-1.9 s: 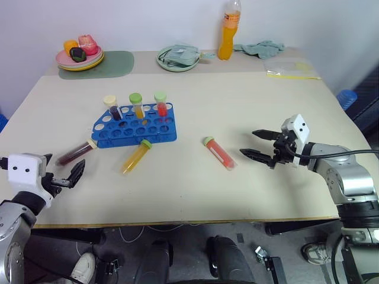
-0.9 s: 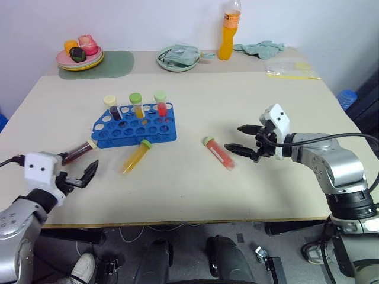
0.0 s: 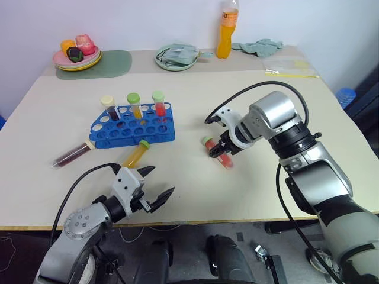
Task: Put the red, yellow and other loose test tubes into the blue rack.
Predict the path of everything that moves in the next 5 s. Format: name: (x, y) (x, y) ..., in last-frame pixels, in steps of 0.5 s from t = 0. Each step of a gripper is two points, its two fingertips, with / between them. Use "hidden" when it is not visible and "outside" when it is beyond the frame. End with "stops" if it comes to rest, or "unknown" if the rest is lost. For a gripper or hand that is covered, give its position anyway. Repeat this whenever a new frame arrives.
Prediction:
red test tube with green cap: (218, 153) (195, 137) (162, 114) (151, 107) (152, 109) (152, 110) (153, 110) (153, 110) (154, 117) (157, 123) (155, 124)
dark brown test tube with cream cap: (73, 154) (73, 154) (70, 156) (69, 156) (69, 156) (69, 156) (69, 156) (69, 156) (69, 156) (69, 156) (66, 158)
left gripper: (155, 167)/(175, 187) (141, 166)/(163, 183) (110, 155)/(138, 163) (95, 152)/(125, 157) (93, 152)/(122, 157) (93, 148)/(124, 154) (95, 150)/(125, 155) (95, 150)/(125, 156) (95, 151)/(125, 156) (97, 151)/(126, 156) (111, 152)/(136, 164)
right gripper: (218, 148)/(210, 155) (198, 131)/(189, 141) (166, 110)/(155, 117) (155, 104)/(144, 109) (157, 105)/(146, 110) (157, 106)/(145, 111) (157, 106)/(146, 111) (158, 106)/(146, 111) (158, 107)/(144, 116) (158, 107)/(140, 121) (172, 119)/(159, 142)

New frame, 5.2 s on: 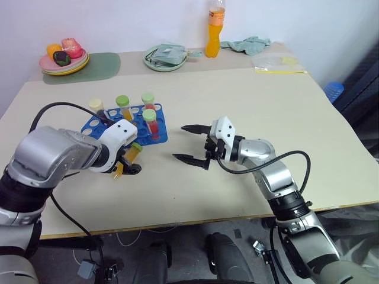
red test tube with green cap: (152, 125) (156, 123) (159, 123) stops
yellow test tube with green cap: (127, 160) (126, 155) (122, 132) (133, 103) (140, 112) (139, 114) (136, 124) stops
dark brown test tube with cream cap: (63, 160) (68, 157) (71, 155) (75, 154) (75, 154) (75, 154) (75, 154) (75, 154) (57, 142) (34, 128) (61, 116)
left gripper: (118, 152)/(140, 169) (120, 153)/(128, 159) (118, 132)/(127, 137) (127, 105)/(139, 107) (133, 115)/(145, 116) (128, 114)/(143, 116) (104, 112)/(134, 115) (47, 140)/(73, 157) (41, 128)/(62, 139) (29, 121)/(43, 127) (55, 115)/(69, 115)
right gripper: (181, 128)/(172, 154) (178, 139)/(170, 167) (185, 146)/(176, 172) (192, 149)/(180, 171) (194, 147)/(181, 167) (192, 145)/(179, 166) (190, 145)/(177, 166) (185, 144)/(174, 166) (186, 146)/(175, 169) (190, 149)/(179, 171) (187, 148)/(176, 171)

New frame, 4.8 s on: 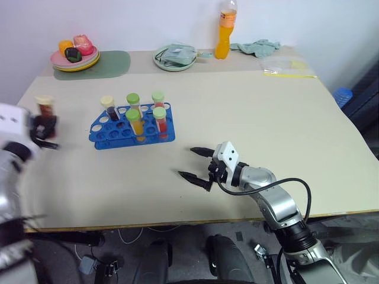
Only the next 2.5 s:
dark brown test tube with cream cap: (47, 117) (81, 115) (111, 115) (114, 120) (112, 122) (111, 124)
left gripper: (41, 115)/(56, 117) (75, 114)/(89, 112) (104, 111)/(116, 108) (107, 115)/(119, 112) (78, 138)/(99, 139) (50, 161)/(79, 165)
right gripper: (189, 149)/(178, 172) (184, 147)/(173, 170) (185, 146)/(173, 167) (185, 146)/(173, 167) (207, 138)/(195, 158) (229, 130)/(216, 149)

